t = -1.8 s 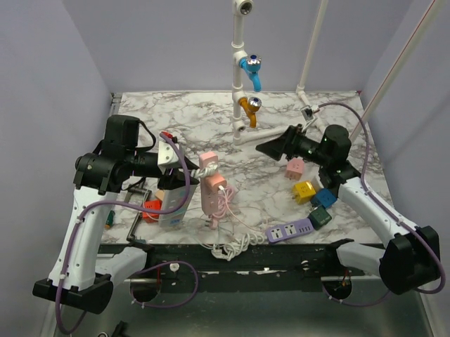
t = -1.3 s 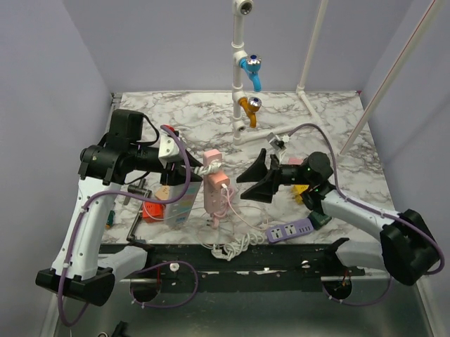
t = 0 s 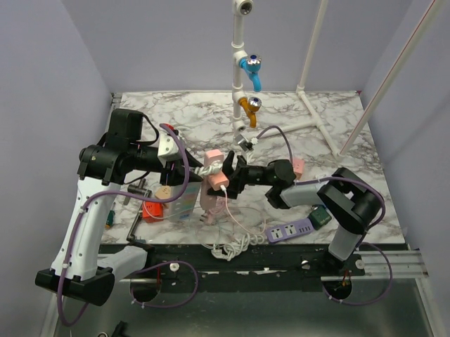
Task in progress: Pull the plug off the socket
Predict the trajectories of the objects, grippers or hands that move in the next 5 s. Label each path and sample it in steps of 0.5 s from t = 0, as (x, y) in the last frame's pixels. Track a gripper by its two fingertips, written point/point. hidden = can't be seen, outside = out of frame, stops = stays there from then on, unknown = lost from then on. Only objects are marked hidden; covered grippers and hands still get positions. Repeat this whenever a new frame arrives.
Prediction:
pink power strip: (211, 180) (212, 179) (218, 178) (219, 172) (223, 170) (225, 168) (229, 166) (232, 165) (233, 164) (229, 165) (226, 165)
white power strip with coloured sockets: (184, 195) (186, 195) (191, 193) (192, 189) (193, 188) (194, 187) (194, 187) (189, 189) (186, 191) (183, 193) (181, 194)
pink charger plug: (218, 180) (218, 176) (220, 177) (217, 175) (219, 173) (221, 170) (226, 167) (227, 164) (227, 163) (223, 163) (220, 163)
white plug with bundled cord: (211, 168) (210, 165) (211, 165) (210, 162) (214, 159) (216, 156) (220, 154) (221, 152) (220, 150) (216, 151) (214, 150)
robot's left gripper: (204, 168)/(203, 178) (204, 165)/(204, 175) (204, 155)/(204, 180) (207, 156)/(207, 170) (209, 159)/(209, 167) (210, 157)/(210, 165) (211, 160)/(210, 167) (209, 163)/(207, 187) (210, 154)/(212, 181) (208, 141)/(212, 158) (212, 144)/(214, 154)
robot's right gripper: (208, 191)/(204, 180) (207, 186)/(205, 181) (214, 190)/(213, 183) (214, 179)/(215, 172) (218, 178)/(220, 170) (219, 174)/(222, 167) (226, 171)/(228, 164) (229, 170)/(233, 164) (227, 171)/(230, 165) (225, 172)/(228, 166) (220, 173)/(223, 167)

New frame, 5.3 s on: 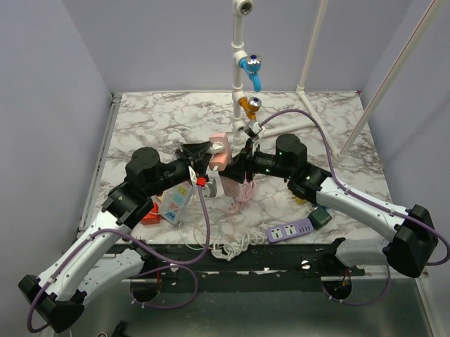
pink power strip: (225, 164) (225, 164) (220, 166) (233, 161) (241, 159) (258, 164) (265, 168) (262, 169) (257, 167) (251, 160) (242, 159)
white power strip with coloured sockets: (181, 194) (181, 194) (177, 196) (171, 198) (171, 191) (174, 204) (178, 211) stops
pink charger plug: (219, 161) (219, 160) (213, 163) (228, 154) (237, 152) (254, 158) (260, 162) (256, 163) (251, 160) (244, 153) (234, 152)
white plug with bundled cord: (214, 148) (214, 147) (210, 150) (210, 161) (199, 137) hidden (216, 166) stops
robot's left gripper: (212, 145)/(214, 151) (213, 143)/(214, 150) (208, 147)/(209, 153) (206, 160)/(208, 166) (198, 137)/(201, 142) (205, 145)/(207, 149) (218, 156)/(220, 161) (212, 135)/(222, 159) (197, 127)/(207, 160) (198, 134)/(208, 171) (218, 149)/(226, 185)
robot's right gripper: (219, 172)/(222, 167) (219, 171)/(222, 166) (216, 170)/(220, 165) (228, 165)/(232, 163) (233, 163)/(238, 160) (256, 170)/(261, 166) (258, 171)/(263, 168) (255, 173)/(260, 170) (251, 169)/(256, 166) (245, 166)/(251, 162) (234, 163)/(240, 160)

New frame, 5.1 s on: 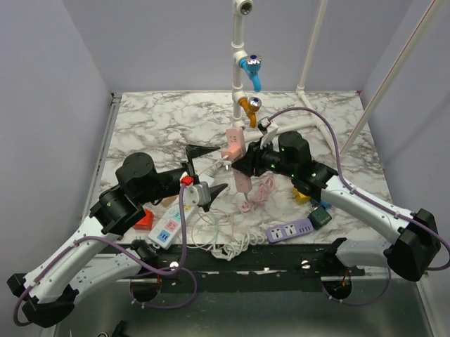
pink power strip: (239, 160) (232, 157) (229, 160) (229, 162) (228, 162) (227, 161) (224, 162) (223, 162) (226, 163) (239, 159) (251, 165)
pink charger plug: (231, 152) (226, 150) (224, 153) (224, 156) (224, 157) (222, 156) (220, 157) (219, 157) (220, 157) (220, 156) hidden
robot's left gripper: (221, 149)/(228, 184) (227, 149)/(232, 180) (225, 152)/(228, 169) (224, 151)/(226, 166) (223, 153)/(225, 161) (222, 152)/(224, 160) stops
robot's right gripper: (233, 164)/(239, 161) (225, 162)/(231, 158) (223, 165)/(228, 161) (222, 169)/(227, 165) (222, 169)/(228, 163) (222, 180)/(237, 166) (212, 175)/(223, 162) (215, 172)/(219, 167) (219, 171)/(224, 167) (236, 161)/(242, 159) (240, 168)/(247, 166)

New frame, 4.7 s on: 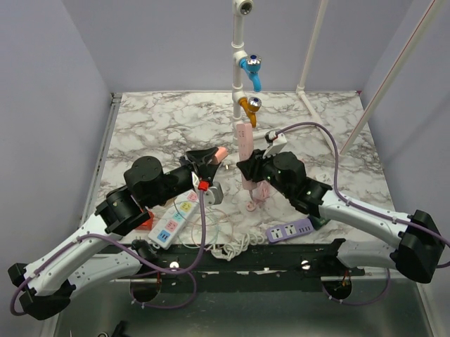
pink power strip: (247, 156) (255, 171) (262, 185) (260, 186) (257, 185) stops
pink charger plug: (219, 154) hidden hidden hidden hidden (186, 170) stops
robot's left gripper: (219, 151)/(222, 160) (218, 152)/(220, 161) (196, 143)/(201, 149) (185, 159)/(190, 163) (184, 160)/(189, 163) (183, 165)/(191, 170) (177, 149)/(197, 159) (147, 142)/(170, 142) (127, 156)/(149, 149) (142, 162)/(165, 164) (142, 154)/(167, 157)
robot's right gripper: (239, 162)/(245, 161) (247, 182)/(254, 180) (256, 193)/(264, 192) (255, 191)/(262, 191) (249, 185)/(261, 186) (245, 179)/(265, 180) (256, 164)/(277, 167) (290, 158)/(311, 167) (315, 159)/(336, 171) (320, 158)/(341, 168) (311, 152)/(333, 159)

